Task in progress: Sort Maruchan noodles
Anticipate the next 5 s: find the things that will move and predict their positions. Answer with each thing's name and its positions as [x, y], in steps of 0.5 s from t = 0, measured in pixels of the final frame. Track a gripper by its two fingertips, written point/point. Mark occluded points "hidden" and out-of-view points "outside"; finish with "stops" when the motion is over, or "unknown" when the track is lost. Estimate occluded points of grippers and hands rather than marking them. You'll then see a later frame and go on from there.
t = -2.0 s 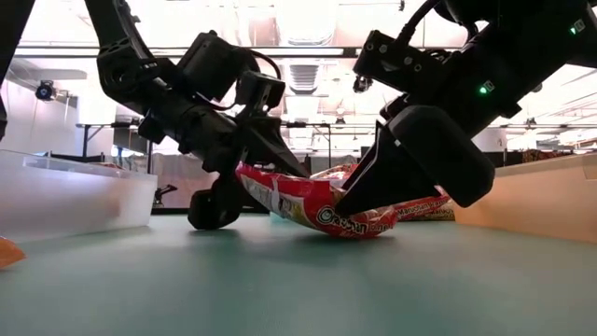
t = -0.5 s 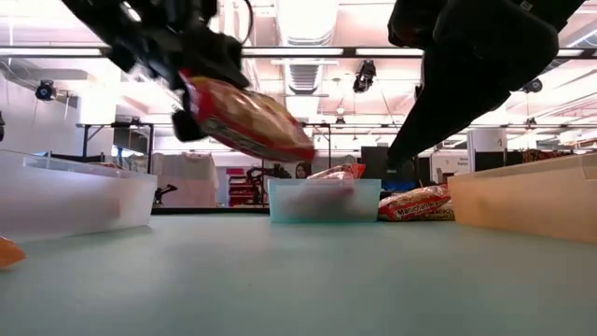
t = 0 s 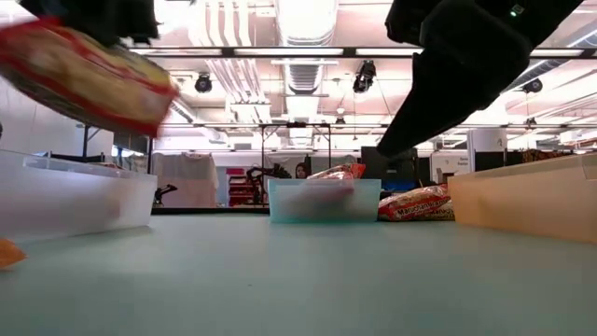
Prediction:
red beef ramen packet: [84, 77] [35, 105] [26, 182] [26, 180] [26, 180] [27, 181] [34, 182] [41, 184] [47, 186] stops
orange spicy chicken noodle packet: [6, 252] [6, 252] [6, 252] [6, 252] [6, 252] [8, 250] [21, 241] [34, 232] [43, 221] [34, 202] [51, 206]
robot's left gripper: [119, 65]/[116, 48] [34, 76]/[26, 60] outside [81, 106]/[78, 88] [17, 91]/outside outside outside outside outside outside outside

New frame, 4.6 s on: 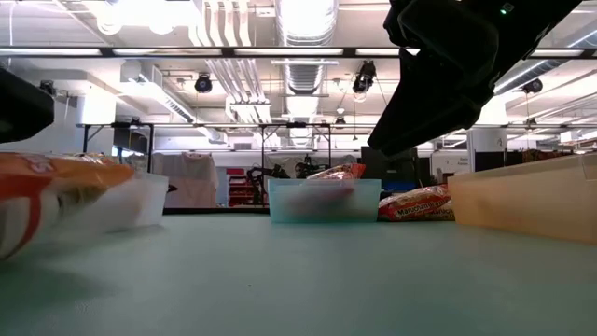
orange spicy chicken noodle packet: [33, 198] [55, 208] [78, 217] [82, 219] [93, 220] [112, 222] [112, 222] [123, 221] [172, 220] [184, 220] [207, 220]
robot's left gripper: outside outside [145, 159]/[116, 160] outside outside [140, 182]/[116, 185] [100, 176]/[79, 173] [97, 199]/[79, 198] [208, 187]/[204, 188] [179, 156]/[173, 153] [93, 229]/[77, 231]

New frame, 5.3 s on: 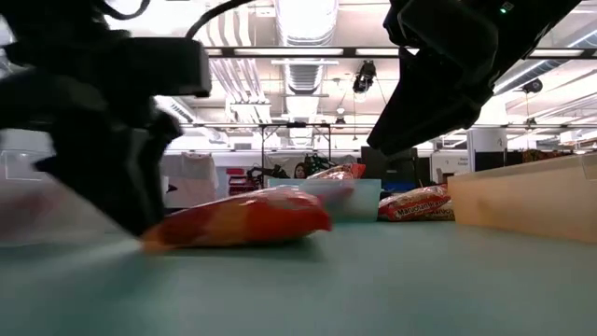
orange spicy chicken noodle packet: [241, 219] [267, 218] [288, 217] [286, 214] [281, 207] [278, 203] stops
robot's left gripper: [162, 226]/[154, 232] [223, 192]/[220, 195] [252, 171]/[251, 175] [246, 204]/[244, 209] [221, 238]/[219, 244] [222, 242]/[221, 248] [220, 244]/[219, 249] [221, 243]/[221, 247] [222, 241]/[222, 246] stops
robot's right gripper: [373, 142]/[384, 150] [372, 142]/[384, 149] [370, 139]/[382, 148] [370, 139]/[381, 148] [370, 139]/[381, 148] [362, 133]/[375, 144] [315, 78]/[337, 109] [316, 110]/[343, 142] [306, 163]/[348, 198] [278, 164]/[317, 206] [262, 162]/[300, 205]

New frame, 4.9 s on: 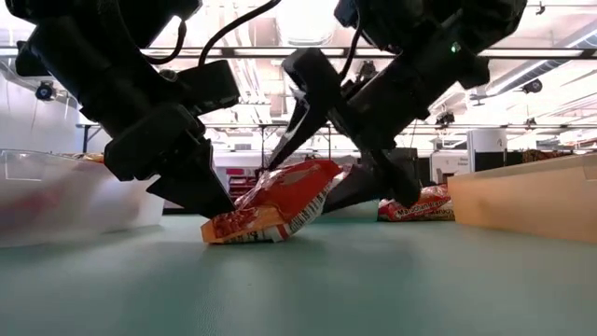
orange spicy chicken noodle packet: [276, 203] [277, 203] [285, 200] [293, 197] [309, 162] [316, 149] [311, 170] [301, 174] [291, 178] stops
robot's left gripper: [224, 240]/[225, 245] [227, 238]/[228, 243] [247, 209]/[250, 212] [215, 143]/[219, 144] [202, 141]/[205, 143] [202, 142]/[205, 143] [202, 141]/[205, 143] [200, 143]/[204, 145] [213, 134]/[218, 136] [222, 135]/[228, 138] [262, 114]/[267, 115]
robot's right gripper: [270, 165]/[309, 206] [257, 175]/[295, 217] [270, 191]/[292, 213] [274, 189]/[285, 201] [287, 128]/[295, 137] [311, 143]/[319, 147] [300, 139]/[317, 150] [372, 116]/[392, 117] [431, 149]/[450, 145] [433, 186]/[455, 189] [417, 193]/[437, 200]

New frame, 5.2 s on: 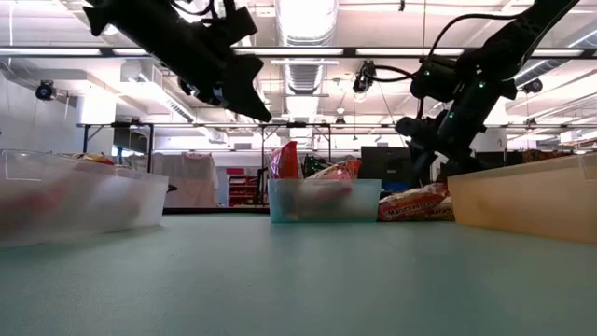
red beef ramen packet: [412, 203] [405, 205] [406, 205] [402, 201] [398, 198] [395, 196] [394, 183] [402, 153] [404, 131] [400, 108] [394, 81]
teal plastic bin: [325, 201] [312, 201] stops
robot's left gripper: [263, 117]/[267, 118] [289, 118]/[293, 119] [299, 127]/[302, 128] [296, 129]/[300, 131] [296, 129]/[300, 131] [296, 129]/[300, 130] [313, 105]/[318, 100] [322, 91]/[324, 82] [321, 102]/[322, 90] [324, 107]/[330, 98] [344, 75]/[353, 60]
robot's right gripper: [404, 186]/[424, 196] [404, 186]/[424, 197] [400, 197]/[421, 211] [378, 198]/[395, 213] [380, 195]/[396, 208] [381, 195]/[391, 203] [384, 189]/[391, 195] [409, 159]/[414, 165] [425, 125]/[424, 133] [429, 111]/[422, 118] [416, 94]/[407, 96]

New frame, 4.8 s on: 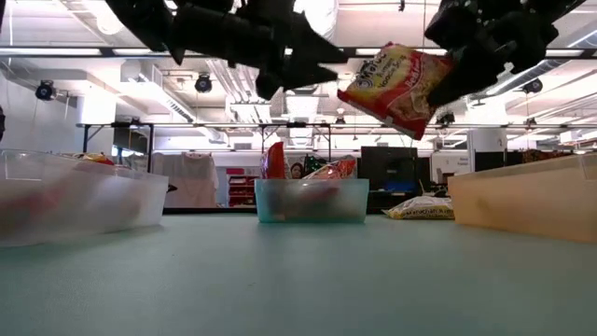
red beef ramen packet: [396, 90] [390, 69] [387, 56] [386, 44] [379, 57] [365, 82] [293, 87] [181, 79] [79, 77] [28, 100] [30, 126]
robot's left gripper: [336, 77]/[344, 62] [354, 73]/[364, 58] [359, 71]/[368, 54] [363, 64]/[369, 49] [364, 62]/[367, 53] [355, 77]/[358, 69] [277, 124]/[280, 120] [154, 100]/[154, 94] [58, 68]/[51, 56] outside outside
robot's right gripper: [425, 100]/[416, 105] [413, 89]/[404, 89] [405, 73]/[396, 74] [402, 59]/[393, 63] [400, 60]/[392, 68] [420, 60]/[409, 80] [435, 69]/[425, 92] [439, 79]/[429, 101] stops

